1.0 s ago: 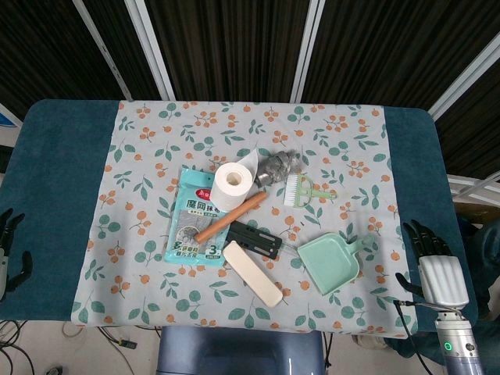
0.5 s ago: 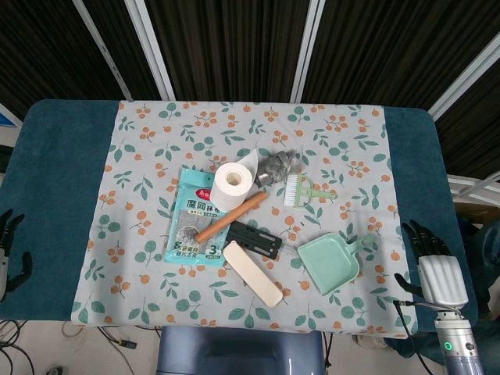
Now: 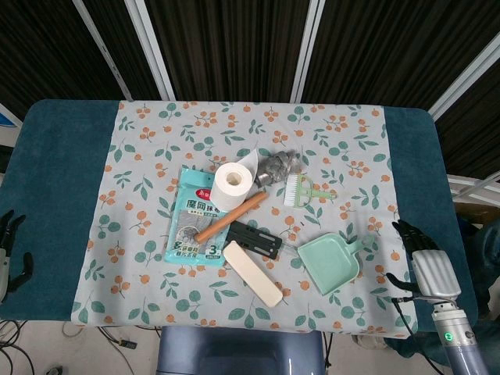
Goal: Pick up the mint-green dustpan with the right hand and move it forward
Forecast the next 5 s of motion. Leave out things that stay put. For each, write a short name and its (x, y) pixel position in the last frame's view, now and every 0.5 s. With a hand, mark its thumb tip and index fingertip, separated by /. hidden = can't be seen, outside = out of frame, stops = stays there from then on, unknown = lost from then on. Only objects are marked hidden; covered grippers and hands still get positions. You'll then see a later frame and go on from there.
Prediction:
mint-green dustpan: (331, 262) (331, 262) (331, 262) (331, 262) (331, 262) (331, 262) (331, 262) (331, 260) (329, 256) (327, 242) (325, 214)
right robot hand: (387, 274)/(393, 223) (375, 261)/(366, 217) (373, 259)/(359, 223) (369, 261)/(357, 234) (363, 259)/(352, 237) (358, 255)/(349, 239) (356, 255)/(348, 241) (356, 257)/(350, 242) (353, 255)/(348, 241) (351, 244)/(348, 229) (349, 220)/(348, 205)

